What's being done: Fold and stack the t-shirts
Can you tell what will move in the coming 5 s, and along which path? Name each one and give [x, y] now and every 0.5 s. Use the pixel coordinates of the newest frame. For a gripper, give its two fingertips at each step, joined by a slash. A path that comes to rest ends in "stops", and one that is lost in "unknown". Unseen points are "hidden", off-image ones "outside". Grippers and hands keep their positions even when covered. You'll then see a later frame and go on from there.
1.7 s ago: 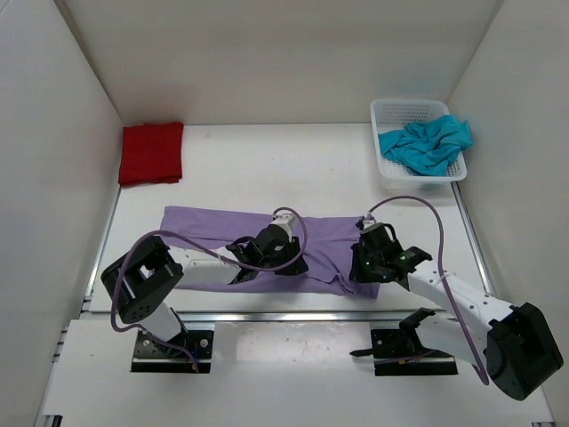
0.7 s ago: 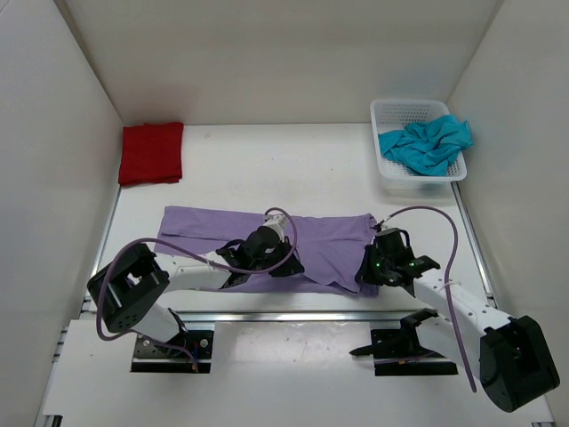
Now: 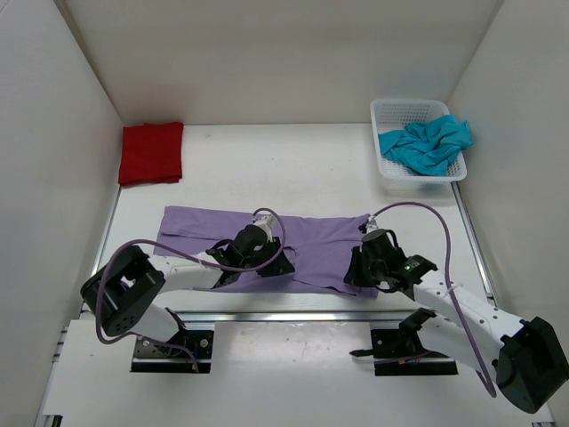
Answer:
purple t-shirt: [267, 253] [267, 253] [259, 232] [248, 206] [248, 206] [248, 206] [250, 206] [268, 215] [284, 222] stops
robot's left gripper: [290, 269]/[295, 268] [256, 229]/[261, 227] [255, 242]/[261, 241] [251, 245]/[256, 244] [246, 241]/[247, 241] [235, 243]/[238, 242] [236, 237]/[239, 236] [239, 238]/[243, 237] [237, 253]/[247, 251] [211, 260]/[228, 253] [222, 262]/[222, 261]
robot's right gripper: [345, 280]/[345, 280] [345, 261]/[345, 261] [331, 232]/[331, 232] [294, 153]/[294, 153] [299, 97]/[299, 97] [308, 222]/[311, 222] [263, 245]/[270, 245] [273, 241]/[273, 241] [326, 231]/[333, 234] [335, 178]/[344, 182] [325, 171]/[325, 171]

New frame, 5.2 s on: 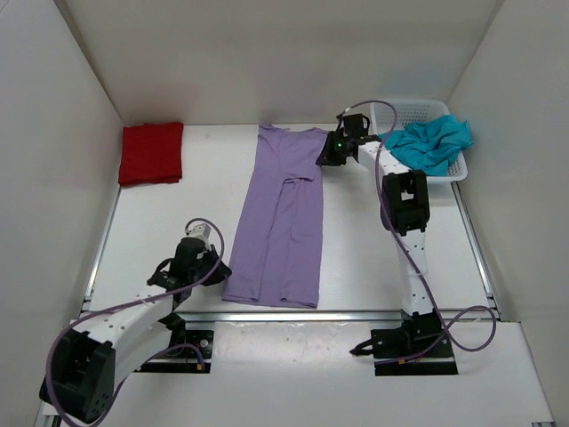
purple t-shirt: [281, 221] [282, 224] [283, 224] [283, 224] [283, 224] [283, 210] [284, 194] [284, 190] stops
robot's left gripper: [231, 271]/[231, 271] [225, 275]/[248, 270] [231, 292]/[244, 290] [234, 299]/[244, 298] [239, 302]/[240, 302] [244, 266]/[245, 266] [248, 215]/[249, 214] [245, 191]/[246, 190] [241, 185]/[248, 180] [263, 215]/[268, 213] [254, 230]/[258, 227]
robot's right gripper: [317, 161]/[318, 161] [326, 176]/[333, 177] [326, 289]/[333, 288] [324, 302]/[331, 302] [324, 302]/[324, 302] [325, 263]/[325, 263] [331, 202]/[331, 202] [327, 186]/[327, 186] [326, 180]/[330, 182] [297, 183]/[297, 183] [281, 197]/[281, 197]

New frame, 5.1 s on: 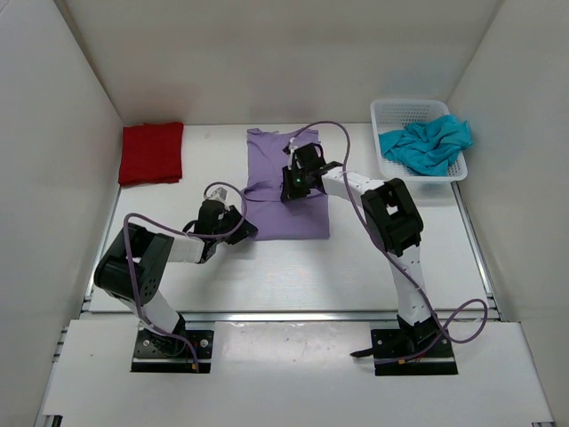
purple t-shirt: [284, 186] [284, 188] [284, 188] [284, 188] [284, 188] [284, 188] [284, 188] [284, 188] [284, 193] [284, 209] [284, 222]
robot's left gripper: [253, 231]/[258, 229] [252, 233]/[256, 231] [248, 235]/[251, 233] [253, 209]/[255, 208] [253, 195]/[255, 194] [250, 191]/[253, 188] [239, 212]/[246, 206] [232, 238]/[243, 233] [242, 234]/[244, 234] [242, 260]/[242, 260] [237, 258]/[237, 258]
robot's right gripper: [281, 199]/[281, 199] [288, 210]/[288, 210] [290, 174]/[290, 174] [295, 185]/[295, 185] [291, 198]/[291, 198] [296, 185]/[296, 185] [306, 188]/[306, 188] [324, 231]/[331, 232] [326, 235]/[326, 235] [331, 262]/[331, 262] [334, 255]/[334, 255]

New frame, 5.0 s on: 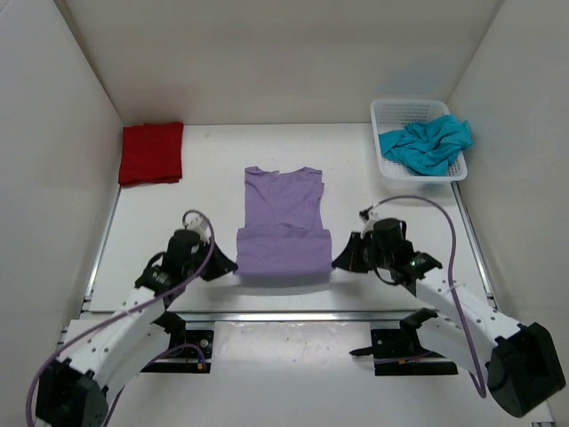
purple t-shirt: [284, 224] [284, 201] [282, 187] [281, 185] [280, 185] [279, 185] [281, 178] [283, 169] [285, 160] [184, 123] [160, 151]
robot's left gripper: [237, 265]/[237, 265] [245, 191]/[245, 191] [236, 174]/[238, 173] [237, 166]/[242, 161] [237, 174]/[242, 169] [231, 171]/[239, 161] [228, 195]/[240, 185] [254, 196]/[261, 190] [271, 158]/[272, 158] [167, 118]/[170, 115] [133, 190]/[138, 165]
robot's right gripper: [333, 263]/[333, 263] [332, 178]/[332, 178] [318, 144]/[318, 144] [309, 140]/[309, 140] [305, 158]/[305, 158] [310, 166]/[310, 166] [319, 110]/[326, 110] [312, 107]/[321, 105] [348, 147]/[355, 147] [338, 197]/[343, 198] [328, 214]/[336, 215]

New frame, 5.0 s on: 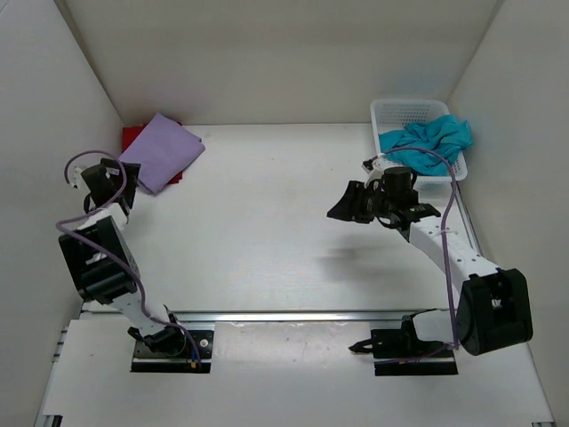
teal t-shirt: [427, 145] [427, 145] [427, 145] [427, 145] [425, 145] [419, 141] [377, 121] [323, 158] [294, 260] [294, 260] [293, 244]
robot's left gripper: [133, 190]/[138, 165] [260, 176]/[280, 168] [281, 252]/[293, 251] [272, 241]/[284, 240] [267, 238]/[278, 236] [265, 234]/[275, 232] [258, 226]/[268, 223] [223, 206]/[232, 201] [228, 226]/[241, 221] [241, 274]/[257, 273] [263, 283]/[265, 283]
robot's right gripper: [328, 214]/[336, 215] [400, 149]/[400, 149] [421, 144]/[435, 149] [427, 151]/[440, 155] [425, 161]/[432, 162] [418, 152]/[419, 152] [398, 62]/[399, 62] [352, 95]/[352, 94] [325, 180]/[333, 182] [282, 204]/[293, 200] [286, 198]/[286, 198]

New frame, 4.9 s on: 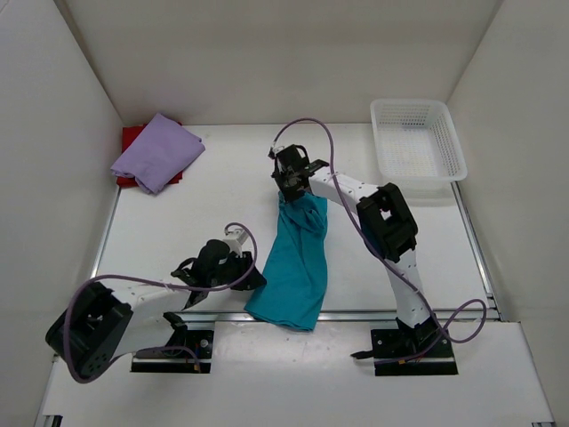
teal t-shirt: [294, 260] [288, 189] [273, 148] [275, 202] [274, 205] [274, 205] [274, 205] [274, 206] [275, 207] [278, 209] [276, 199]
robot's left gripper: [260, 280]/[267, 281] [259, 230]/[259, 230] [199, 124]/[199, 124] [207, 256]/[220, 252] [205, 252]/[214, 247] [213, 248]/[220, 244] [245, 238]/[251, 236] [264, 234]/[270, 233] [260, 228]/[265, 225] [245, 230]/[250, 228] [223, 241]/[227, 237]
robot's right gripper: [284, 199]/[285, 198] [304, 133]/[304, 133] [345, 97]/[345, 97] [345, 263]/[351, 265] [334, 236]/[343, 236] [335, 243]/[343, 243] [333, 235]/[344, 234] [338, 239]/[338, 239] [345, 280]/[356, 282] [356, 243]/[365, 246] [347, 197]/[347, 197]

